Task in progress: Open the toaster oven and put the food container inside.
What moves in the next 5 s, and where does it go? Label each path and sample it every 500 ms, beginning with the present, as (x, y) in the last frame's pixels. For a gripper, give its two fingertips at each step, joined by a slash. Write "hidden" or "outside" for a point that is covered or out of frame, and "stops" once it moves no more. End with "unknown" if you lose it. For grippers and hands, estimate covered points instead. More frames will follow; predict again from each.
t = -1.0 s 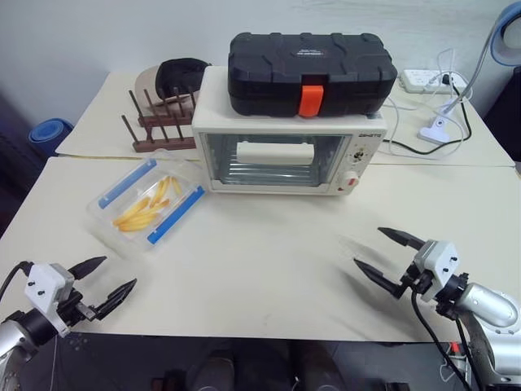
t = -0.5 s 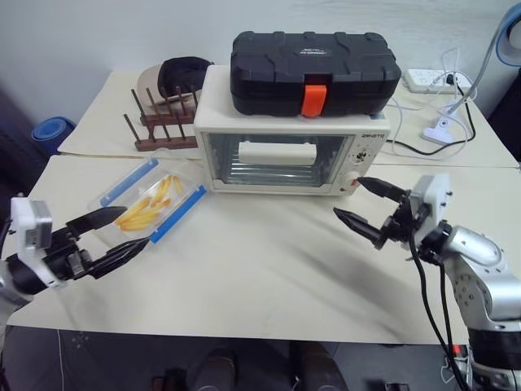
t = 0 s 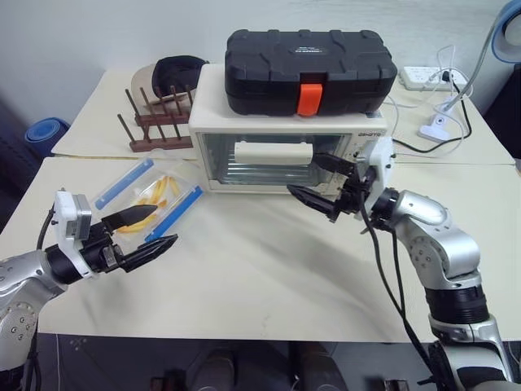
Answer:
glass toaster oven door with white handle: (272, 161) (272, 178) (272, 200) (269, 224) stops
clear food container with blue clips and fries: (147, 203) (147, 203) (147, 203) (147, 203) (147, 203) (147, 203) (147, 203) (187, 201) (226, 200) (262, 198) (268, 206)
left gripper: (158, 206)/(178, 235) (198, 173)/(209, 187) (239, 180)/(242, 184) (213, 225)/(218, 229) (95, 224)/(126, 237) (85, 235)/(85, 239) (137, 221)/(138, 225) (165, 209)/(165, 215) (193, 196)/(192, 204) (219, 185)/(217, 195) (212, 177)/(212, 183)
right gripper: (310, 156)/(287, 186) (309, 188)/(288, 223) (318, 215)/(303, 253) (396, 231)/(369, 269) (332, 199)/(318, 249) (320, 210)/(313, 263) (317, 211)/(309, 261) (327, 214)/(314, 261) (337, 216)/(320, 261) (344, 216)/(322, 260) (339, 221)/(323, 250)

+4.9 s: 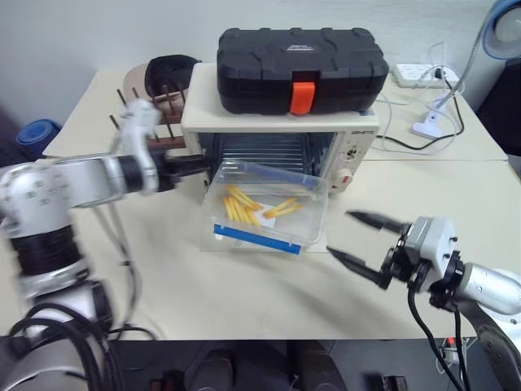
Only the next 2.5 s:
clear food container with blue clips and fries: (266, 206) (277, 206) (270, 167) (270, 158) (271, 153) (273, 150)
left gripper: (209, 160)/(208, 166) (225, 247)/(225, 250) (251, 194)/(252, 197) (249, 186)/(249, 189) (214, 195)/(217, 207) (164, 200)/(171, 231)
right gripper: (346, 212)/(326, 248) (311, 257)/(311, 260) (317, 196)/(317, 199) (314, 200)/(313, 202) (326, 206)/(326, 209) (360, 226)/(360, 229)

